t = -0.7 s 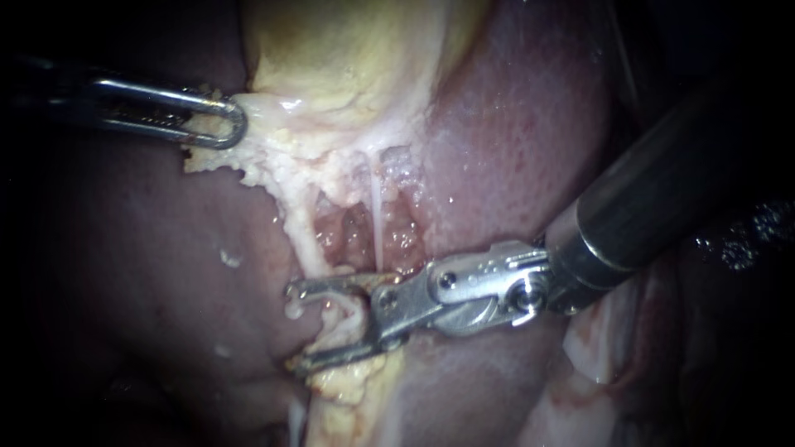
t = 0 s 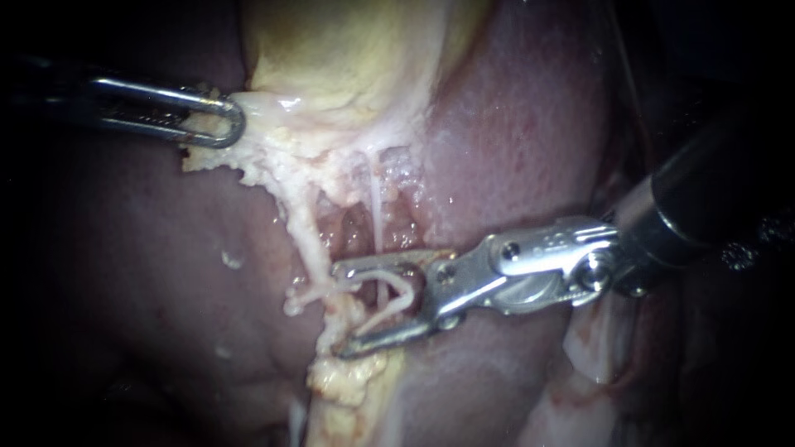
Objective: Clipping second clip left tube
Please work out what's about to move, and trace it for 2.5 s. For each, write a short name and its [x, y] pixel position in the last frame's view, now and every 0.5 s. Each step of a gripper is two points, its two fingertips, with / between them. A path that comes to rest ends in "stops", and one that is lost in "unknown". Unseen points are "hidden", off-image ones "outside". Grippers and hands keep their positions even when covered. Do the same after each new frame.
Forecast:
white surgical clip: [378, 305] [357, 302] [337, 298] [320, 301] [308, 314] [297, 326]
thick pale tube (cystic duct): [318, 266] [314, 265] [310, 264] [306, 266] [300, 271] [294, 277]
right gripper: [334, 269]/[337, 354] [315, 268]/[316, 346] [296, 267]/[295, 339] [278, 275]/[277, 336] [263, 299]/[263, 341] [248, 323]/[250, 346]

